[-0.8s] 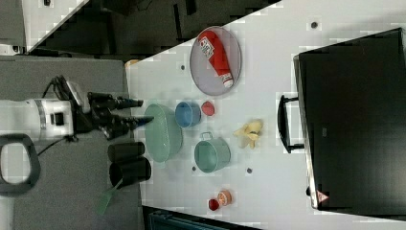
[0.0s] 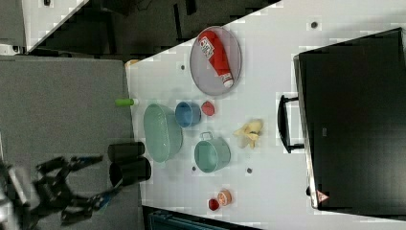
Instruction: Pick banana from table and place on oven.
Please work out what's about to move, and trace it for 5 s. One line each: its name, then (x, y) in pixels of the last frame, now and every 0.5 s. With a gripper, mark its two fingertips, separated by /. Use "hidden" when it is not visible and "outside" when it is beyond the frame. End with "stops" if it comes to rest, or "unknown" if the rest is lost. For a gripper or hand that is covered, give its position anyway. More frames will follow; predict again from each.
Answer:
yellow peeled plush banana: (250, 133) (250, 133) (250, 133) (250, 133) (250, 133) (241, 134) (228, 135) (215, 136) (202, 130) (218, 128) (315, 139)
black robot gripper: (103, 158)/(121, 189) (164, 139)/(179, 166) (220, 122)/(234, 145) (230, 121)/(244, 142) (240, 128)/(252, 146) (234, 132)/(244, 147) (220, 135)/(228, 147) (206, 137)/(212, 146) (192, 132)/(199, 141) (205, 131)/(213, 141) (295, 142)/(305, 154)

